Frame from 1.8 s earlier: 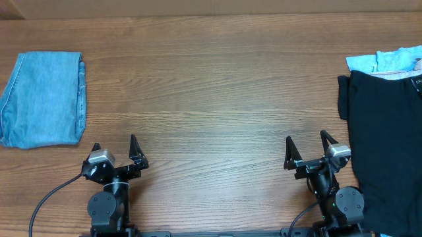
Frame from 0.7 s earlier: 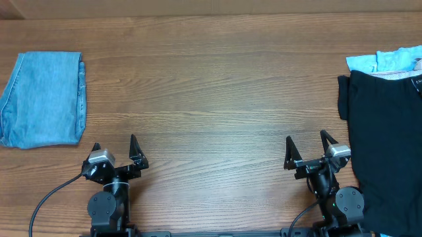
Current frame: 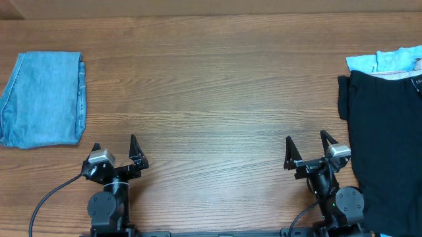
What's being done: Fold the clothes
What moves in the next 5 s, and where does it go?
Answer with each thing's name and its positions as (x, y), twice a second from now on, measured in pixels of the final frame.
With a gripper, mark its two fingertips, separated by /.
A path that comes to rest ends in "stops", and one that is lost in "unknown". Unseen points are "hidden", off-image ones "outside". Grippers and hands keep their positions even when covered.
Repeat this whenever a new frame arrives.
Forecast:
black shorts: (392, 151) (392, 151) (392, 151) (392, 151) (392, 151) (392, 151) (393, 146) (394, 141) (335, 124) (235, 99) (223, 110)
robot's right gripper: (289, 137)/(322, 131) (305, 136)/(341, 124) (302, 115)/(338, 105) (356, 63)/(400, 80) (349, 53)/(375, 63) (355, 71)/(374, 79) (352, 73)/(369, 78) (372, 66)/(372, 66) (304, 21)/(304, 21) (146, 87)/(146, 87) (127, 106)/(152, 85)

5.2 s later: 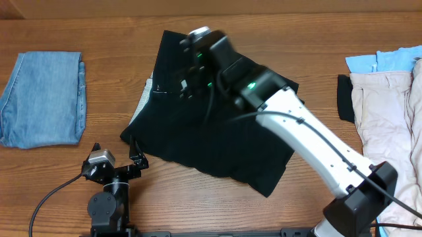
robot's left gripper: (99, 144)/(132, 136) (99, 144)/(132, 136) (99, 144)/(132, 136) (99, 144)/(132, 136) (99, 144)/(132, 136) (99, 144)/(132, 136) (99, 144)/(132, 136) (104, 135)/(140, 132) (122, 54)/(154, 51) (132, 60)/(161, 56) (132, 59)/(161, 56)
robot's right gripper: (171, 82)/(203, 67) (254, 61)/(288, 62) (254, 61)/(288, 62) (254, 61)/(288, 62) (254, 61)/(288, 62) (254, 61)/(288, 62) (254, 61)/(288, 62) (254, 61)/(288, 61) (298, 68)/(318, 76) (297, 83)/(310, 91) (293, 87)/(305, 94)

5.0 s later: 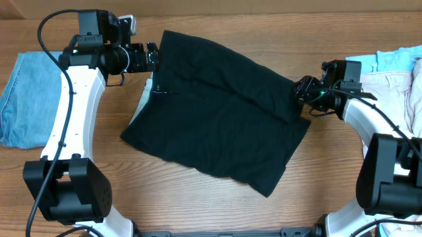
black shorts: (220, 113) (220, 113) (221, 110) (224, 104) stops
robot's left gripper: (132, 59)/(161, 56) (132, 59)/(161, 56) (132, 59)/(161, 56) (132, 59)/(161, 56) (132, 59)/(161, 56) (132, 59)/(161, 56) (132, 59)/(161, 56) (132, 59)/(161, 56) (131, 55)/(160, 53) (159, 91)/(170, 93) (159, 86)/(170, 88)
robot's right gripper: (293, 87)/(305, 94) (290, 87)/(299, 93) (297, 67)/(297, 67) (309, 50)/(309, 50) (307, 31)/(336, 39) (318, 87)/(319, 88) (311, 129)/(311, 130) (308, 118)/(310, 119) (314, 75)/(343, 91) stops

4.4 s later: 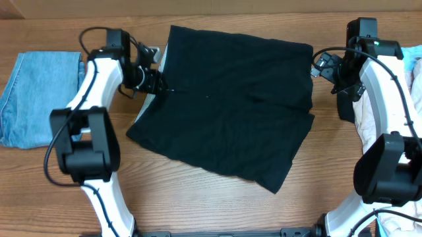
black shorts: (226, 104) (226, 104) (226, 104) (226, 104) (226, 104) (221, 104) (215, 104) (214, 104) stops
robot's left gripper: (155, 84)/(166, 85) (157, 86)/(171, 89) (164, 85)/(169, 86) (160, 86)/(169, 87) (167, 89)/(168, 89) (156, 83)/(157, 83) (133, 82)/(151, 82) (132, 41)/(149, 41) (151, 34)/(170, 36) (153, 34)/(168, 36) (162, 39)/(163, 39)

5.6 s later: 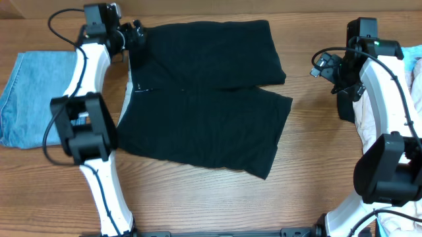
robot's left gripper: (124, 42)/(146, 31) (106, 88)/(138, 75) (89, 105)/(126, 92) (109, 125)/(141, 114) (111, 124)/(143, 113) (112, 120)/(143, 108) (115, 119)/(145, 107) (115, 120)/(146, 108) (117, 121)/(147, 108) (116, 126)/(147, 113) (122, 149)/(149, 133)
robot's right gripper: (316, 75)/(344, 92) (309, 60)/(335, 77) (289, 114)/(316, 132) (251, 155)/(280, 168) (265, 138)/(292, 152) (306, 93)/(334, 110) (279, 138)/(305, 155) (256, 164)/(274, 177) (254, 166)/(266, 177) (274, 156)/(276, 157) (276, 155)/(278, 156)

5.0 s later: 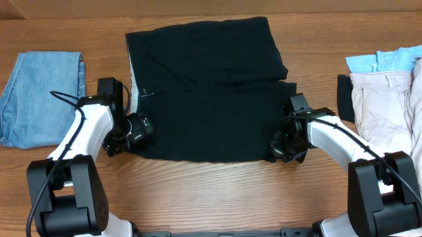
black shorts: (209, 92) (210, 92) (207, 92) (197, 95) (197, 76) (194, 77) (192, 75) (190, 75) (190, 75) (194, 78) (201, 84)
robot's left gripper: (122, 149)/(149, 133) (137, 149)/(140, 146) (137, 145)/(138, 145) (131, 154)/(131, 154) (117, 105)/(117, 105) (111, 93)/(111, 93) (110, 76)/(113, 75) (99, 47)/(111, 42) (134, 78)/(134, 78) (138, 79)/(139, 79) (139, 88)/(139, 88)
robot's right gripper: (276, 155)/(278, 156) (277, 154)/(277, 154) (284, 137)/(284, 137) (292, 110)/(292, 110) (281, 60)/(281, 60) (255, 47)/(255, 47) (242, 44)/(242, 44) (232, 45)/(248, 45) (239, 67)/(239, 67) (249, 88)/(249, 88) (263, 99)/(263, 99)

